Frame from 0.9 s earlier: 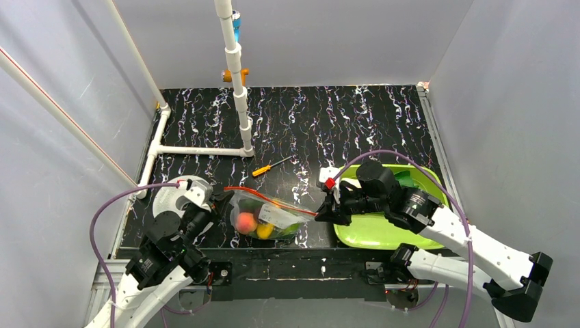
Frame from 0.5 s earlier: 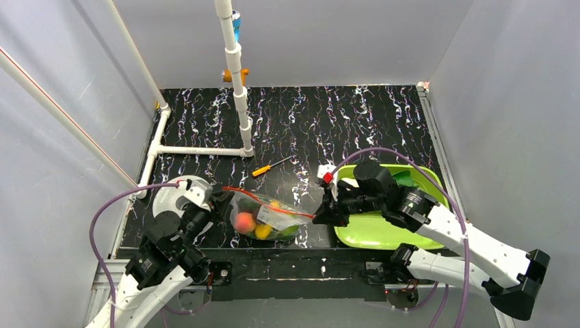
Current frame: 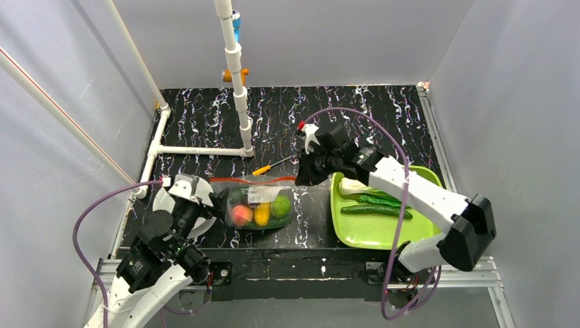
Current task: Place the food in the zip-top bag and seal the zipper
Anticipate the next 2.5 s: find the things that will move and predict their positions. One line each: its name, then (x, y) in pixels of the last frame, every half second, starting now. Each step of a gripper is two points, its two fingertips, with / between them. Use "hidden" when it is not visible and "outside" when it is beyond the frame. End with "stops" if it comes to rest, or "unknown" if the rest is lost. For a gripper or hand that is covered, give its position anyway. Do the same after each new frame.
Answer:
clear zip-top bag with food and red zipper: (259, 203) (266, 187) stops
robot's left gripper: (198, 177)/(229, 186) (175, 182)/(208, 184) (178, 181)/(211, 184) (178, 183)/(211, 186) (139, 172)/(175, 175) (138, 161)/(176, 167)
robot's right gripper: (297, 182)/(298, 181) (310, 180)/(311, 180) (309, 195)/(319, 195) (328, 180)/(350, 173) (385, 171)/(412, 162) (417, 162)/(447, 159)

